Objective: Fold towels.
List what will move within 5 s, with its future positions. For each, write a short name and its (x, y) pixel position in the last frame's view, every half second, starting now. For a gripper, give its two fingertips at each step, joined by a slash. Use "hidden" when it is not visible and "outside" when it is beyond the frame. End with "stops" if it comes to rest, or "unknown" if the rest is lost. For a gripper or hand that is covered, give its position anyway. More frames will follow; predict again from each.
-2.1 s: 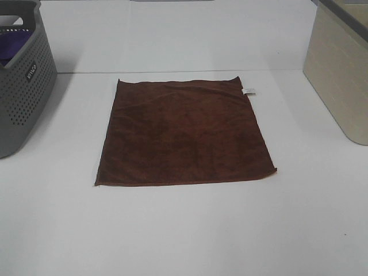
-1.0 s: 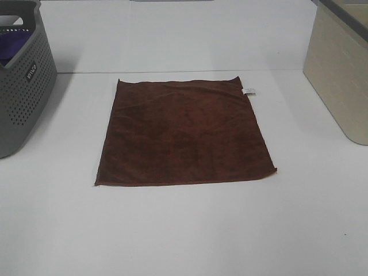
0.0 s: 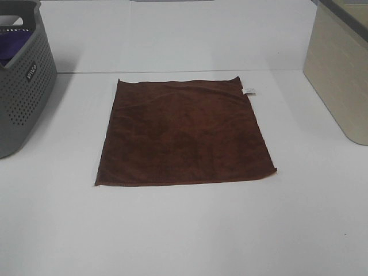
left gripper: outside outside outside outside outside outside outside (18, 124)/(1, 135) (52, 132)/(12, 145) (92, 136)/(62, 154) (102, 152)/(75, 170)
right gripper: outside outside outside outside outside outside outside (327, 96)/(363, 100) (300, 103)/(340, 108) (294, 104)/(324, 116) (278, 136)/(306, 148)

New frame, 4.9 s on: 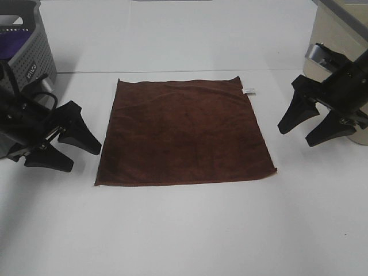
brown towel: (183, 135) (183, 135) (183, 135) (183, 135) (181, 134) (183, 142) (185, 153) (186, 139) (188, 130) (190, 123) (192, 119)
left gripper: (99, 152)/(71, 169) (109, 152)/(84, 171) (116, 151)/(94, 172) (125, 151)/(102, 170) (117, 163)/(112, 168) (106, 180)/(102, 183) (94, 197)/(89, 201) (98, 162)/(94, 166) (105, 137)/(100, 141) (112, 116)/(107, 120) (120, 99)/(108, 105)
right gripper: (281, 132)/(309, 144) (271, 146)/(297, 159) (266, 149)/(289, 162) (254, 151)/(275, 166) (250, 159)/(257, 163) (259, 175)/(264, 177) (269, 191)/(275, 194) (268, 150)/(273, 153) (263, 125)/(268, 128) (256, 108)/(261, 110) (250, 95)/(259, 98)

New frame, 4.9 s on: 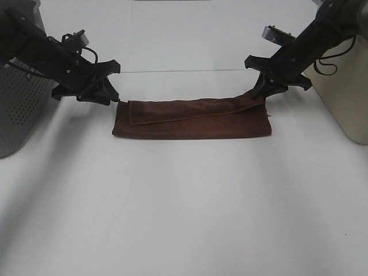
brown towel: (192, 119) (192, 119) (192, 119) (192, 119) (193, 119) (189, 118) (173, 116) (176, 115) (195, 116) (197, 116) (200, 116)
left gripper: (118, 100)/(110, 104) (130, 95)/(99, 108) (130, 101)/(101, 117) (138, 102)/(112, 120) (144, 107)/(127, 118) (136, 112)/(130, 113) (123, 97)/(118, 97) (148, 83)/(143, 85) (201, 82)/(195, 84) (211, 85)/(203, 88) (221, 79)/(200, 90)
right gripper: (251, 96)/(256, 98) (242, 91)/(273, 100) (256, 88)/(292, 95) (257, 89)/(293, 95) stops

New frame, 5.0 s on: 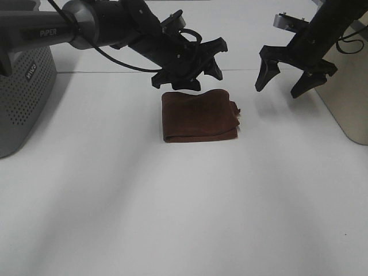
left gripper: (221, 79)/(200, 90) (187, 42)/(162, 56) (158, 39)/(133, 53) (158, 41)/(133, 56) (157, 42)/(132, 56) (140, 24)/(111, 33) outside outside outside outside outside
right gripper: (258, 91)/(294, 97) (230, 74)/(259, 92) (191, 75)/(213, 99) (208, 90)/(233, 110) (218, 94)/(245, 111) (233, 52)/(271, 58) (259, 18)/(308, 20) (313, 122)/(358, 126) outside outside outside

